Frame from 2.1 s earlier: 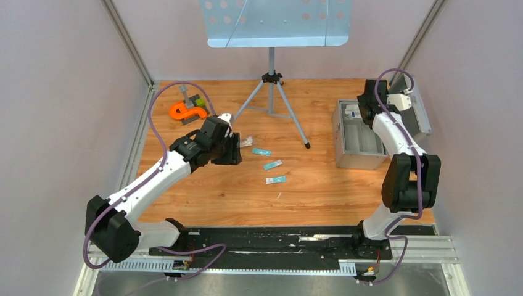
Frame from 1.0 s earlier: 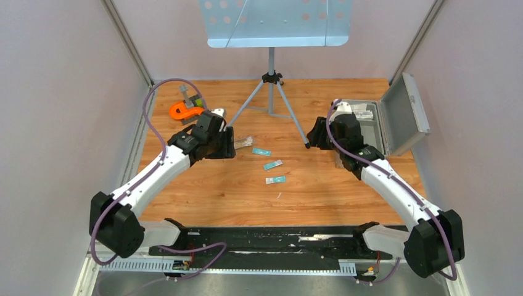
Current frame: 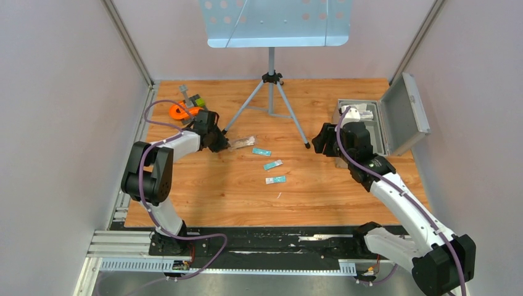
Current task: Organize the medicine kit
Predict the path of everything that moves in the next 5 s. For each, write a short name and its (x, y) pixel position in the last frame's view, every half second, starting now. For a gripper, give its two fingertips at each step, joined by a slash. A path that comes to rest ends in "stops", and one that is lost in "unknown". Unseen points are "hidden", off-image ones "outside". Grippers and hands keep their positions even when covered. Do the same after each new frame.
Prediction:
clear bag of swabs: (241, 143) (239, 146) (243, 149) (255, 153) (261, 152) (261, 153) (270, 152) (319, 129) (348, 128) (354, 136) (355, 137)
robot's left gripper: (228, 146)/(228, 145) (226, 142)/(226, 142) (243, 147)/(243, 147) (257, 151)/(257, 151) (259, 149)/(259, 149) (259, 148)/(259, 148) (257, 147)/(261, 148) (240, 134)/(254, 137) stops
robot's right gripper: (313, 140)/(325, 141) (303, 142)/(314, 140) (270, 162)/(279, 150) (261, 165)/(269, 152) (260, 163)/(264, 156) (261, 159)/(263, 156) (263, 155)/(263, 154) (317, 134)/(318, 133) (349, 130)/(350, 130) (355, 136)/(356, 136) (349, 140)/(361, 143)

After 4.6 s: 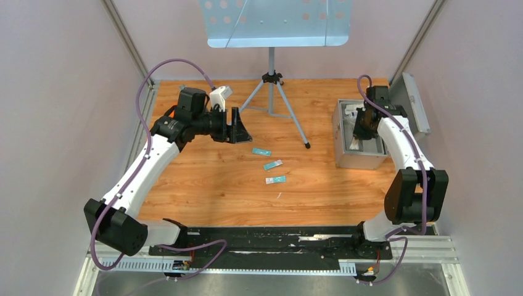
teal sachet: (273, 165) (273, 165) (273, 165) (273, 165) (273, 165) (273, 165) (273, 165) (273, 165) hidden hidden (317, 131)
robot's left gripper: (238, 137)/(252, 138) (239, 138)/(252, 139) (239, 139)/(252, 140) (239, 140)/(252, 141) (238, 140)/(251, 142) (218, 141)/(234, 139) stops
robot's right gripper: (357, 138)/(358, 138) (348, 138)/(362, 141) (356, 129)/(357, 129) (354, 133)/(354, 133) (355, 117)/(359, 118) (285, 175)/(293, 168) (275, 169)/(279, 159) (272, 166)/(274, 157) (274, 164)/(275, 163) (287, 149)/(288, 148) (346, 130)/(347, 129)

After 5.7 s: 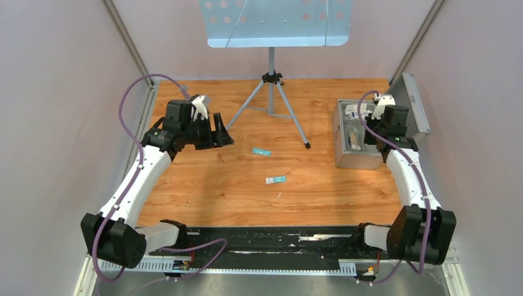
robot's right gripper: (366, 134)/(367, 134) (367, 135)/(368, 135) (366, 134)/(373, 134) (336, 127)/(344, 124) (283, 185)/(288, 175) (278, 183)/(281, 173) (274, 174)/(274, 174) (311, 139)/(311, 138) (289, 161)/(294, 152) (283, 177)/(287, 168) (276, 174)/(279, 167)

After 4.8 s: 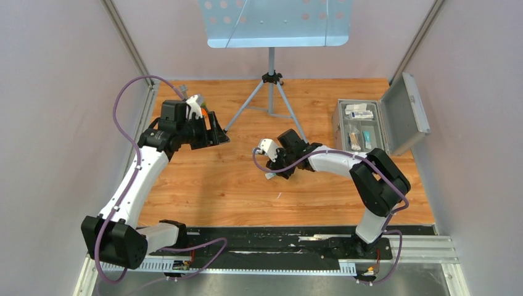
teal sachet: (275, 173) hidden hidden hidden hidden hidden hidden (369, 135) stops
robot's right gripper: (278, 175)/(281, 167) (276, 177)/(280, 167) (269, 175)/(273, 165) (269, 171)/(269, 170) (293, 141)/(294, 140) (365, 122)/(366, 122) (366, 130)/(377, 129) (312, 133)/(322, 127) (272, 163)/(278, 155) (263, 155)/(269, 148) (263, 151)/(263, 150)

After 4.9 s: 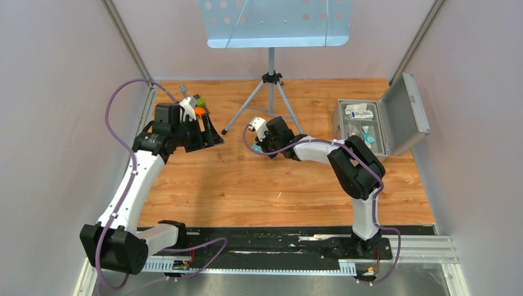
teal sachet: (261, 150) (261, 152) (261, 152) hidden hidden hidden hidden (372, 142) stops
robot's right gripper: (263, 151)/(264, 150) (269, 143)/(270, 143) (258, 151)/(264, 145) (260, 151)/(263, 148) (261, 151)/(261, 151) (286, 129)/(287, 129) (368, 121)/(369, 121) (369, 129)/(379, 130) (389, 93)/(410, 95) (420, 97)/(446, 106) (394, 101)/(412, 108)

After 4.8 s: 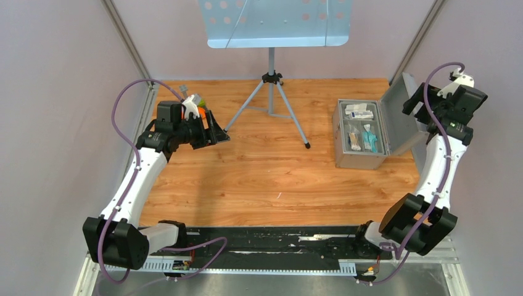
grey metal case with hinged lid: (378, 125) (371, 128) (364, 131) (361, 132) (362, 135) (363, 139) (363, 140) (362, 142) (355, 160) (344, 171) (335, 172)
robot's left gripper: (216, 142)/(229, 138) (216, 142)/(229, 138) (222, 144)/(235, 141) (221, 145)/(235, 142) (219, 146)/(233, 142) (225, 147)/(239, 144) (228, 148)/(242, 146) (228, 148)/(242, 146) (230, 150)/(244, 148) (232, 149)/(246, 147) (263, 161)/(274, 161)
robot's right gripper: (406, 104)/(428, 113) (375, 103)/(390, 109) (348, 111)/(364, 114) (355, 79)/(370, 84) (332, 85)/(344, 88) (335, 118)/(349, 121) (358, 110)/(376, 112) (364, 121)/(366, 121) (353, 143)/(355, 142) (340, 156)/(342, 155) (330, 157)/(332, 156)

